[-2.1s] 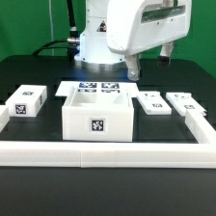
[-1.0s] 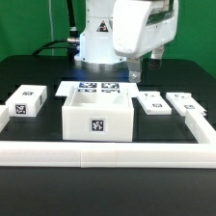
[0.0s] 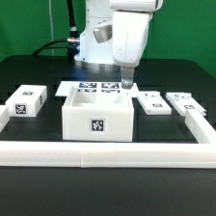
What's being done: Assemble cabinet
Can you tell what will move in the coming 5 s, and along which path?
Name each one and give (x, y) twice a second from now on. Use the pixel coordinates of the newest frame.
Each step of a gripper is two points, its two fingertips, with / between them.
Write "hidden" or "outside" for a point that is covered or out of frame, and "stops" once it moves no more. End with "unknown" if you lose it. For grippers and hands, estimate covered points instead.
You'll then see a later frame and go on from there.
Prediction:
white open cabinet body: (98, 115) (98, 115) (98, 115) (98, 115) (98, 115) (98, 115) (98, 115) (99, 114) (99, 113) (98, 112) (105, 114)
gripper: (128, 87)/(133, 75) (116, 85)/(122, 74) (116, 87)/(115, 75) (116, 86)/(115, 74) (122, 90)/(119, 77) (111, 95)/(111, 81) (111, 103)/(111, 88) (110, 102)/(111, 93) (111, 97)/(111, 96) (111, 97)/(111, 97) (120, 98)/(120, 97)

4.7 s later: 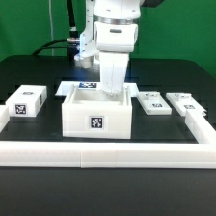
white open cabinet body: (97, 112) (110, 116) (121, 119) (136, 122) (157, 126) (165, 128) (167, 129) stops
gripper: (111, 97)/(111, 97) (127, 101)/(127, 100) (129, 102)/(128, 101) (145, 103)/(145, 103) (161, 109)/(161, 108) (169, 110)/(169, 110) (170, 112)/(169, 110) (172, 117)/(166, 105) (173, 119)/(165, 103) (174, 97)/(166, 84) (173, 90)/(167, 78)

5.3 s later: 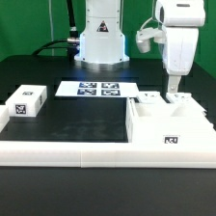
white cabinet door with handle: (186, 104) (186, 104) (186, 104) (186, 104) (186, 104) (186, 104) (186, 101) (183, 97) (174, 93) (171, 94) (169, 93)
gripper: (172, 91)/(167, 78) (186, 92)/(180, 80) (183, 96)/(177, 83) (189, 104)/(182, 91) (187, 107)/(182, 95) (184, 102)/(183, 101) (184, 102)/(183, 101) (183, 92)/(183, 91) (169, 89)/(168, 88) stops

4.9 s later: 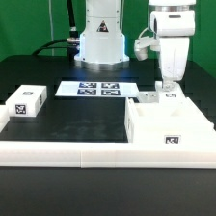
white cabinet door with handle: (170, 93) (168, 93) (167, 90) (167, 89) (168, 89) (168, 91) (169, 91) (169, 92) (169, 93) (169, 94) (169, 96)
gripper: (167, 89)/(167, 88) (167, 89)/(166, 88) (164, 84)/(164, 83) (165, 84)/(165, 83) (165, 86)/(164, 85) (164, 87)/(164, 86) (166, 87)/(166, 86) (166, 87)/(166, 86) (168, 88)/(168, 87) (168, 88)/(167, 87) (166, 91)/(166, 90)

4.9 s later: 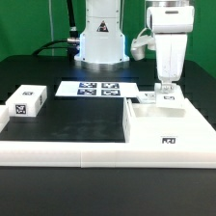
white open cabinet body: (165, 130) (165, 130) (164, 130) (164, 129) (163, 129) (163, 128) (161, 128) stops
white cabinet door with handle: (169, 96) (169, 96) (169, 99) (170, 101) (171, 103) (173, 107) (173, 108) stops
gripper: (166, 91)/(166, 90) (166, 91)/(166, 90) (166, 94)/(165, 93) (166, 94)/(165, 93) (167, 98)/(167, 97) (169, 101)/(168, 100) (168, 103)/(168, 101) (168, 103)/(168, 102) (170, 106)/(166, 99) (171, 110)/(165, 96) (171, 110)/(165, 96)

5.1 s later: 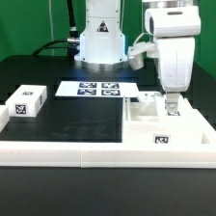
gripper: (171, 110)/(165, 96) (171, 110)/(165, 96) (171, 102)/(166, 89) (165, 88)/(162, 78) (164, 89)/(161, 78) (159, 83)/(156, 74) (157, 84)/(153, 74) (160, 88)/(154, 78) (156, 98)/(152, 86) (156, 102)/(152, 89) (155, 98)/(153, 94)

